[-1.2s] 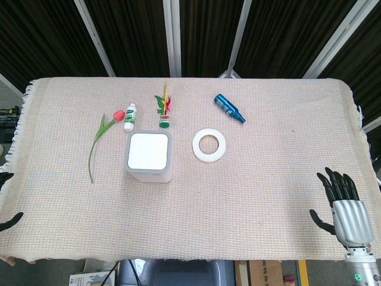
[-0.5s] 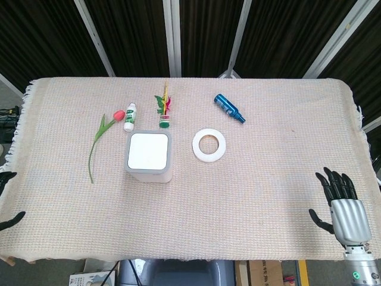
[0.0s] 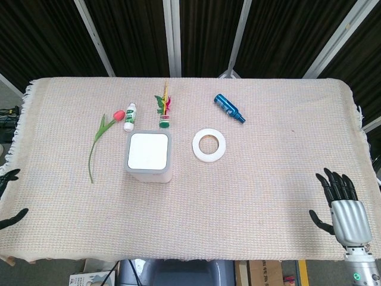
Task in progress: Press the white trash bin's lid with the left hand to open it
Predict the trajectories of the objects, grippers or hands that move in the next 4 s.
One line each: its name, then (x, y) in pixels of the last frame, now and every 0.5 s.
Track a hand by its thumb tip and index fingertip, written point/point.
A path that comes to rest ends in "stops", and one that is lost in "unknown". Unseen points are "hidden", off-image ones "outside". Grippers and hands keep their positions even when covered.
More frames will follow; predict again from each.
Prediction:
left hand: (27, 209)/(20, 170) (67, 187)/(76, 157) (103, 178)/(120, 156) (122, 178)/(139, 158) (129, 179)/(145, 160) (132, 181)/(147, 162) (131, 181)/(145, 160) (88, 191)/(96, 158) (41, 212)/(39, 173)
right hand: (310, 211)/(316, 174) (309, 211)/(314, 174) (308, 212)/(313, 175) (308, 210)/(313, 174) (309, 209)/(314, 173) (309, 209)/(315, 173) (308, 209)/(313, 173) (306, 209)/(310, 173) (305, 210)/(308, 174)

